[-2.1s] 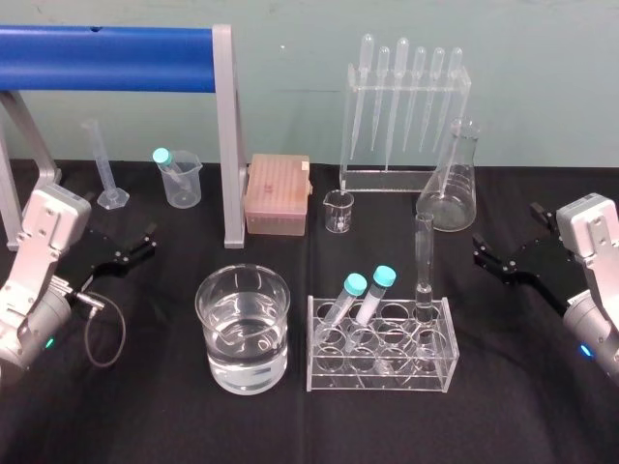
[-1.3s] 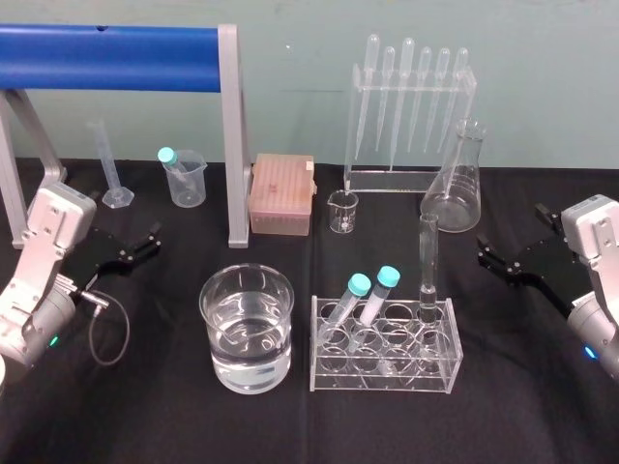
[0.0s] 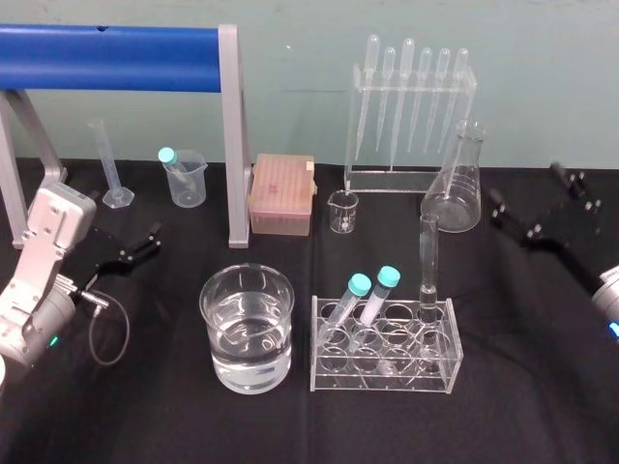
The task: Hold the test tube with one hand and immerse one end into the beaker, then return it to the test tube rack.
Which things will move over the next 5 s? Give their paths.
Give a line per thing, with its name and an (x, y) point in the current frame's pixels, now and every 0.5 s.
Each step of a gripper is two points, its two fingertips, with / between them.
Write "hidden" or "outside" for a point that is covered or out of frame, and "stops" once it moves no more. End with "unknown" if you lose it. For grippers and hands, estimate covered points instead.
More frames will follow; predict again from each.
glass test tube: (428, 288) (428, 288) (426, 288) (425, 288) (425, 288) (425, 288) (426, 286) (428, 284) (429, 272) (430, 225) (414, 180)
robot's right gripper: (486, 193)/(543, 168) (443, 179)/(483, 142) (399, 228)/(434, 193) (391, 241)/(426, 210) (390, 244)/(424, 213) (390, 244)/(424, 214) (397, 237)/(416, 219) (405, 232)/(413, 225) (402, 229)/(409, 222) (425, 164)/(433, 156) (400, 124)/(407, 114)

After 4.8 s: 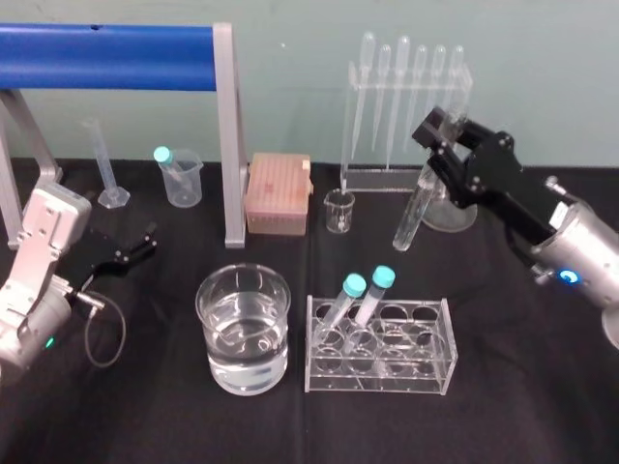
glass test tube: (427, 180) (398, 180) (398, 179) (399, 179) (399, 179) (389, 172) (376, 163) (302, 204) (252, 242) (241, 266) (240, 275)
robot's right gripper: (420, 125)/(428, 116) (384, 129)/(392, 120) (385, 128)/(393, 119) (386, 128)/(393, 119) (386, 128)/(393, 119) (386, 128)/(393, 119) (368, 108)/(374, 98) (258, 133)/(260, 119) (219, 199)/(220, 185) (193, 236)/(194, 223) (192, 250)/(193, 237)

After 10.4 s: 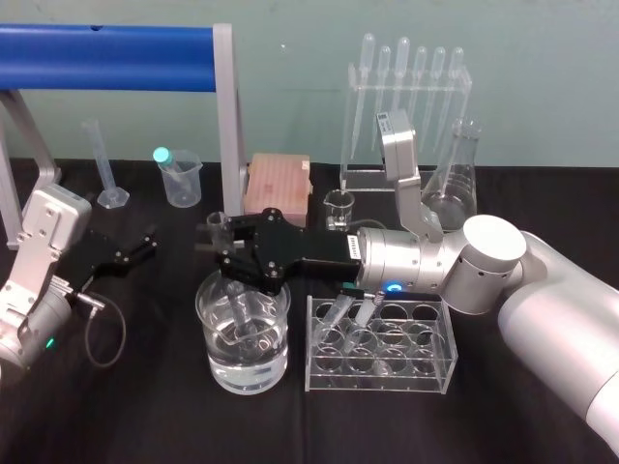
glass test tube: (234, 284) (234, 284) (234, 284) (236, 277) (247, 240) (304, 152) (432, 153) (464, 202) (451, 237) (439, 246) (430, 254)
robot's right gripper: (193, 248)/(195, 236) (193, 248)/(195, 236) (193, 248)/(195, 236) (193, 248)/(195, 236) (209, 202)/(211, 189) (287, 76)/(289, 60) (427, 83)/(433, 69) (458, 149)/(465, 139) (432, 185)/(438, 176) (422, 196)/(428, 187) (409, 203)/(414, 194)

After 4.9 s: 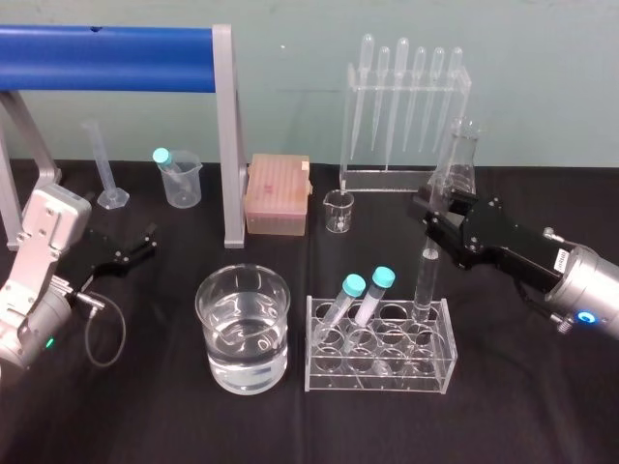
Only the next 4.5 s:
glass test tube: (430, 250) (428, 268) (427, 276) (427, 277) (422, 286) (418, 294) stops
robot's right gripper: (411, 200)/(417, 191) (407, 219)/(412, 210) (404, 231)/(409, 222) (404, 231)/(410, 222) (397, 236)/(412, 213) (394, 244)/(418, 207) (410, 188)/(439, 145) (473, 141)/(522, 110) (452, 203)/(496, 180) (454, 198)/(498, 175)

